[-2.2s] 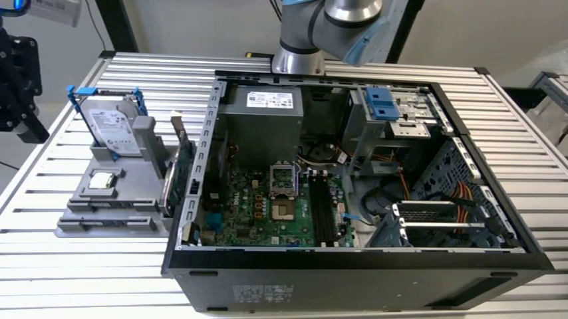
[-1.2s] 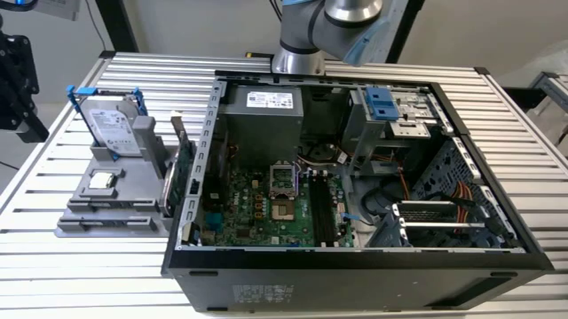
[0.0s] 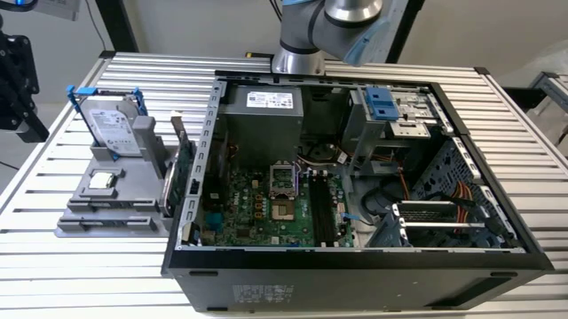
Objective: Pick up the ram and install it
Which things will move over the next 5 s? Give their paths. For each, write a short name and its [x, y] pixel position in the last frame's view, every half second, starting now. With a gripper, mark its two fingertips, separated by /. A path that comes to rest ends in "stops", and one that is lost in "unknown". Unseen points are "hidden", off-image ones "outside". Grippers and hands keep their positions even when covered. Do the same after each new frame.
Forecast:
gripper: [37, 136]/[37, 136] [38, 136]/[38, 136] [38, 136]/[38, 136] [45, 102]/[15, 159] [45, 102]/[14, 159] [45, 102]/[14, 159] [48, 103]/[15, 159] [50, 104]/[17, 161] [53, 107]/[21, 163] [55, 110]/[25, 166] [59, 112]/[28, 167]

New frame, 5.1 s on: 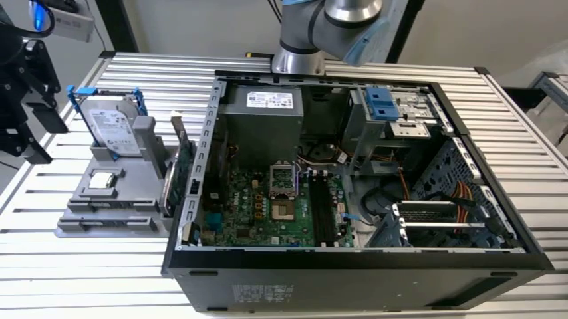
gripper: [59, 113]/[29, 168] [62, 115]/[32, 170] [64, 117]/[35, 172] [66, 119]/[38, 174] [67, 121]/[40, 176] [70, 123]/[43, 178] [72, 125]/[46, 180] [74, 127]/[49, 181] [76, 129]/[50, 183] stops

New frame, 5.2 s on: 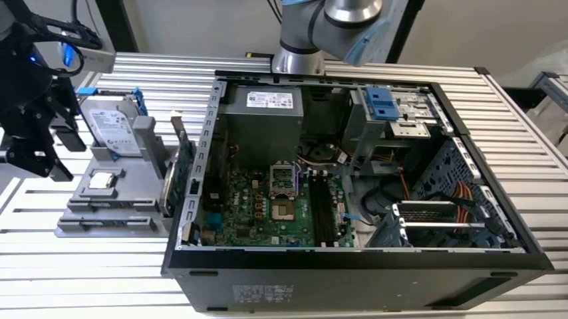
gripper: [78, 132]/[53, 186] [79, 134]/[54, 188] [80, 136]/[56, 189] [81, 137]/[57, 191] [83, 140]/[59, 193] [84, 143]/[61, 196] [86, 146]/[64, 199] [88, 149]/[66, 201] [90, 152]/[69, 204] [92, 155]/[71, 207] [93, 157]/[73, 209]

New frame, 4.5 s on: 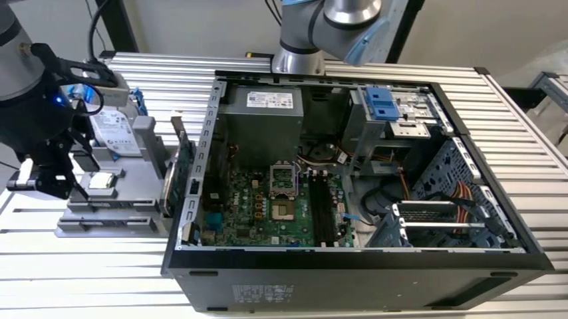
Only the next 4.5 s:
gripper: [92, 155]/[71, 207] [93, 157]/[73, 209] [95, 160]/[75, 211] [97, 162]/[77, 213] [98, 165]/[79, 216] [100, 167]/[81, 218] [102, 170]/[83, 221] [103, 173]/[84, 224] [104, 176]/[85, 227] [105, 180]/[87, 230]

